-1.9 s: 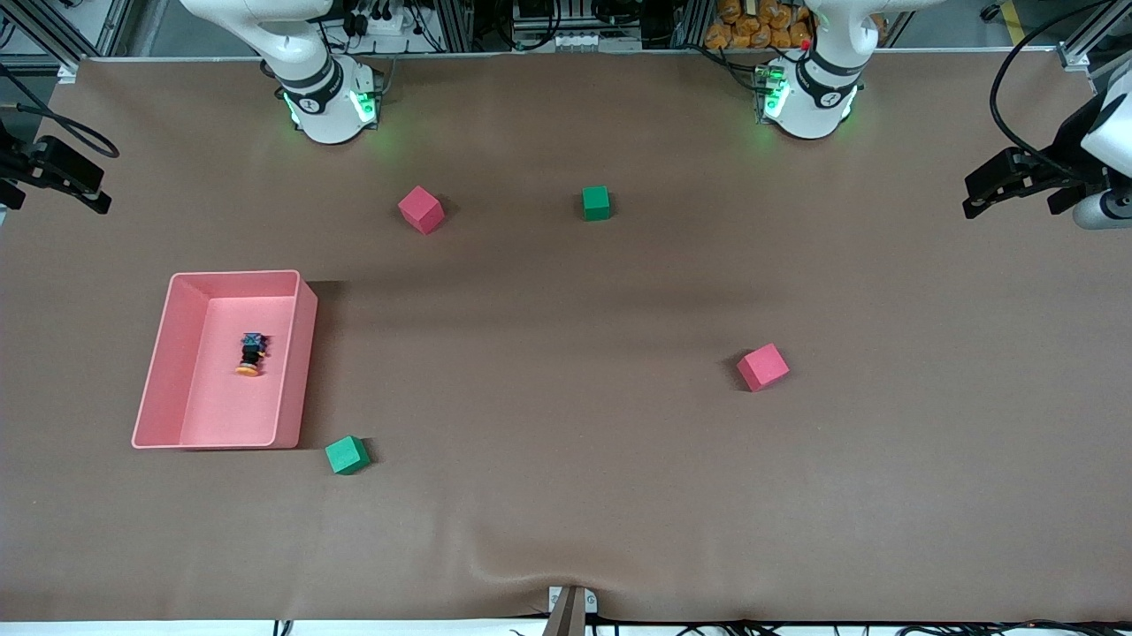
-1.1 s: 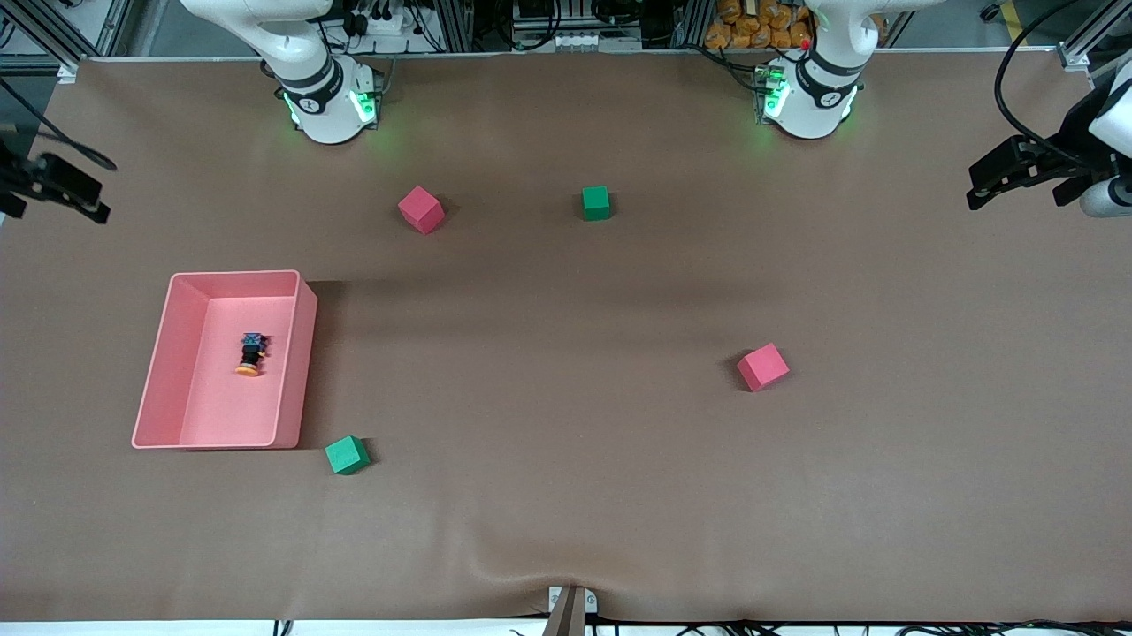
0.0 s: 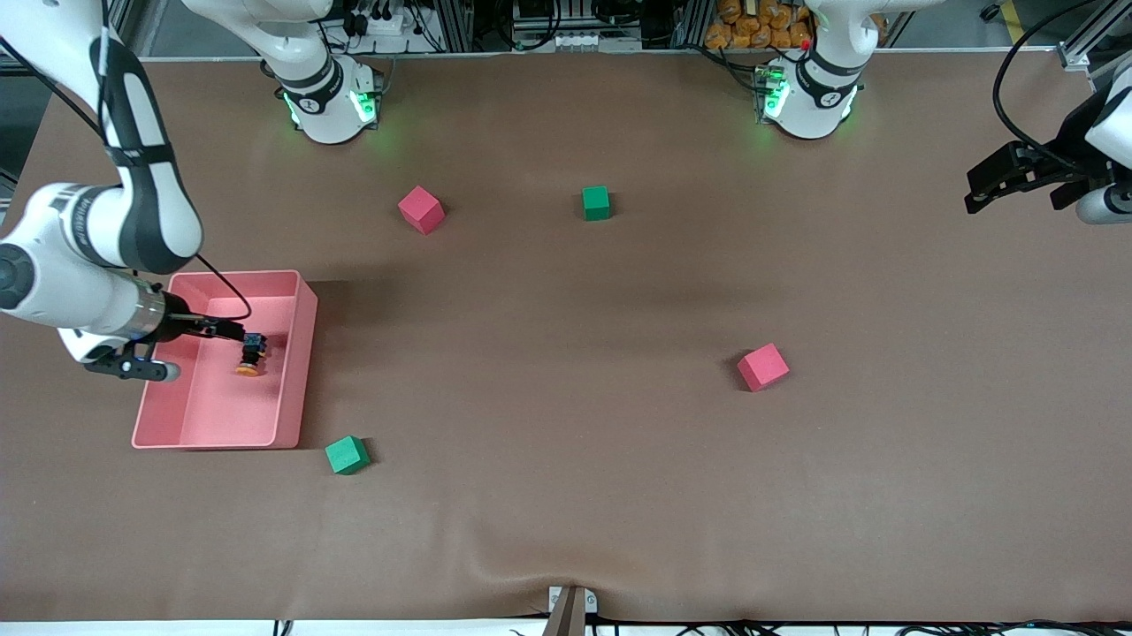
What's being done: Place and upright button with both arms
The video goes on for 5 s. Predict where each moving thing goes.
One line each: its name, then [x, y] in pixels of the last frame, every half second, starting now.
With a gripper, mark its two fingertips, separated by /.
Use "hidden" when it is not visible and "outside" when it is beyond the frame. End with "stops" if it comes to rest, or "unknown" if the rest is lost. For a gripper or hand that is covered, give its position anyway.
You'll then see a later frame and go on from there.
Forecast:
orange-capped push button: [251, 353] [251, 353] [251, 353] [247, 352] [245, 350] [308, 344] [506, 329] [584, 319] [599, 309] hidden [601, 307]
robot's left gripper: [972, 207]/[1051, 202] [972, 207]/[1052, 202] [972, 207]/[1051, 202] [968, 206]/[1046, 202] [968, 206]/[1047, 202] [970, 205]/[1050, 201] [971, 203]/[1051, 199] [970, 204]/[1049, 200] [974, 204]/[1053, 200] [975, 205]/[1053, 200] [1003, 205]/[1082, 197]
robot's right gripper: [190, 328]/[238, 335] [210, 349]/[255, 353] [227, 356]/[270, 358] [237, 359]/[264, 359] [213, 358]/[230, 357] [302, 351]/[321, 354] [521, 339]/[539, 340] [580, 323]/[596, 324] [593, 312]/[610, 313] [578, 333]/[621, 337] [453, 373]/[505, 390]

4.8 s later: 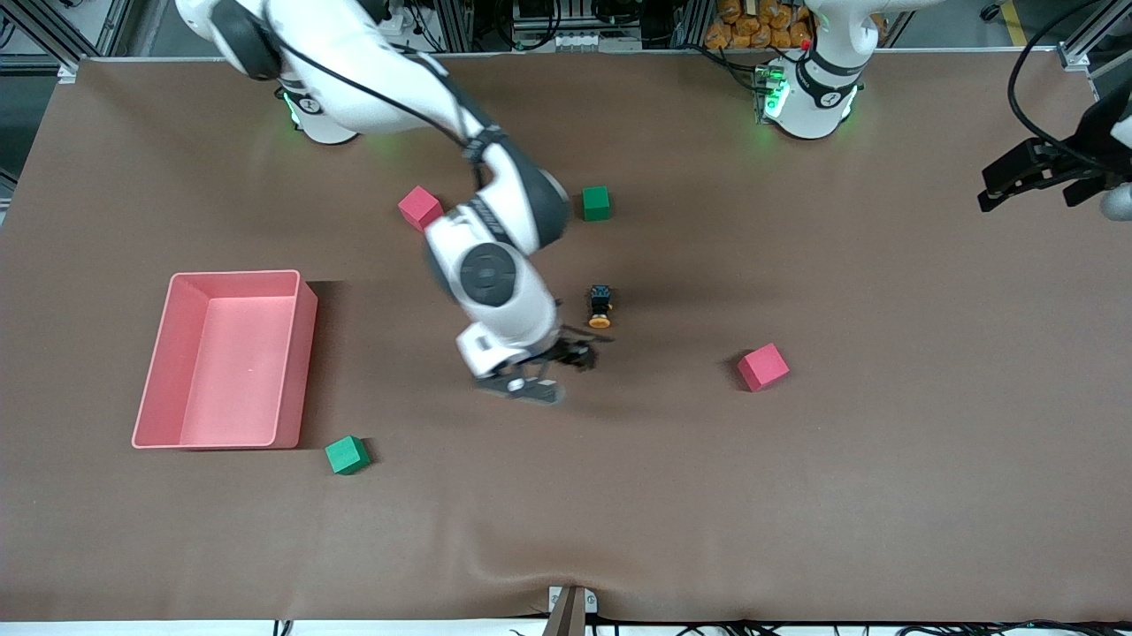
robot's left gripper: [986, 205]/[1065, 199] [1006, 206]/[1085, 197] [1002, 208]/[1080, 199] [1034, 206]/[1113, 195] [862, 237]/[933, 238] [650, 284]/[706, 295] [603, 303]/[651, 310] [587, 304]/[633, 308] [579, 296]/[622, 299] stops
robot's right gripper: [526, 357]/[577, 367] [298, 357]/[352, 383] [72, 264]/[128, 292] [43, 220]/[99, 247] [51, 198]/[110, 223] [17, 204]/[88, 218] stops

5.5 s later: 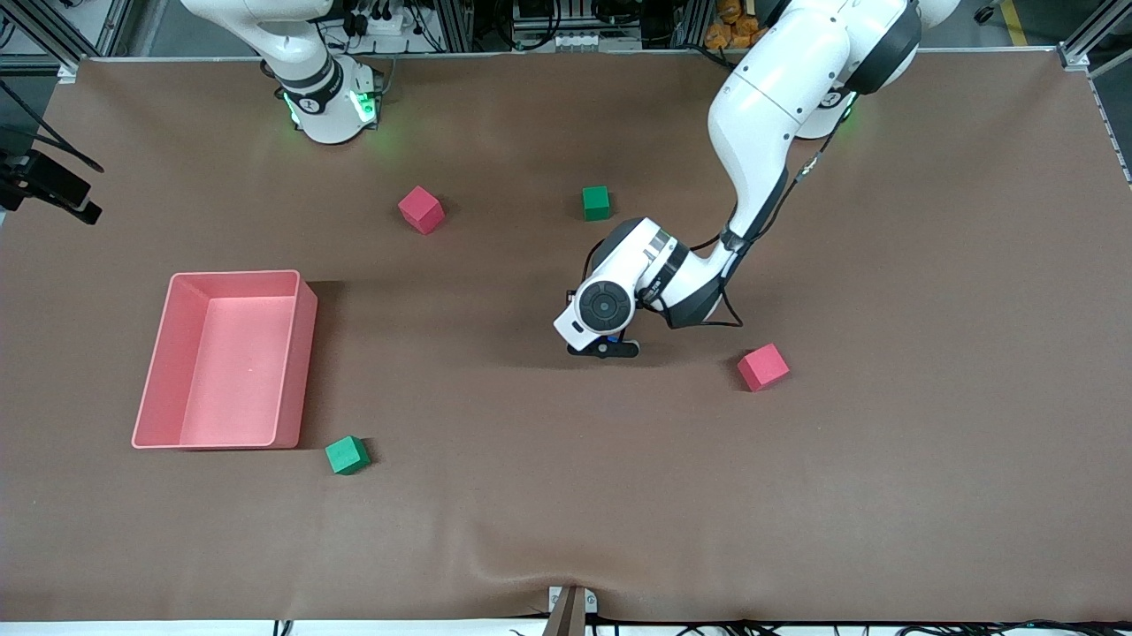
robot's left gripper: [592, 297]/[616, 298] [582, 297]/[601, 294] [560, 318]/[580, 314] [536, 337]/[557, 334] [525, 355]/[545, 351] [540, 362]/[560, 359] [535, 361]/[568, 355] [498, 305]/[543, 292] [499, 267]/[551, 246] [611, 284]/[672, 258] [760, 327]/[823, 300]

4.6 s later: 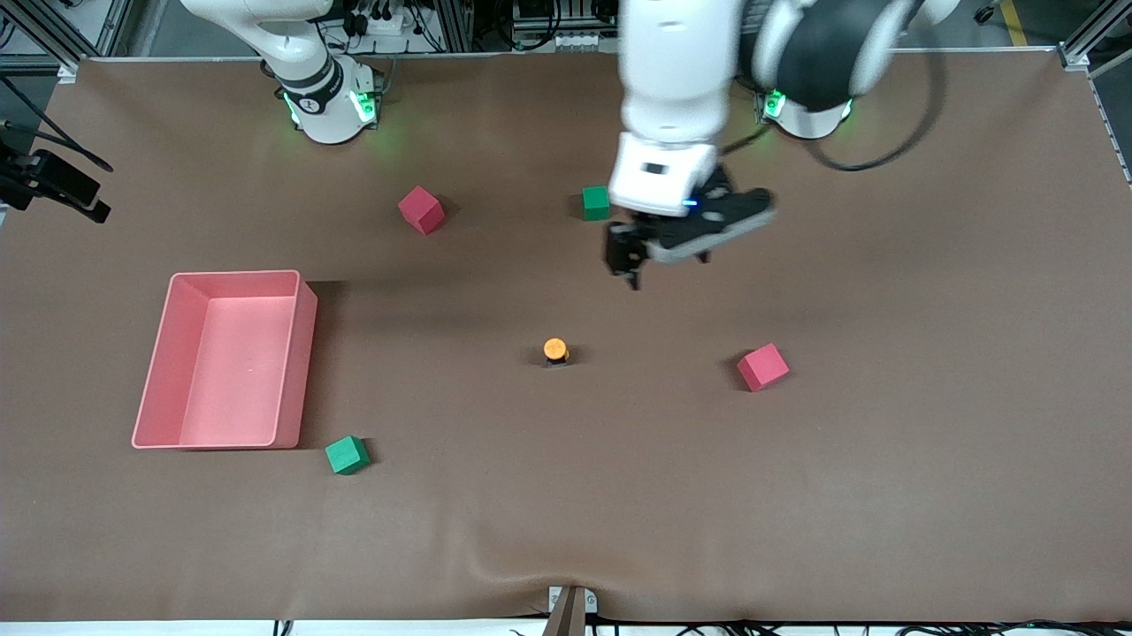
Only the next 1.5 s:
robot's left gripper: [632, 285]/[694, 260] [798, 336]/[858, 309] [926, 294]/[991, 273] [953, 261]/[1026, 245]

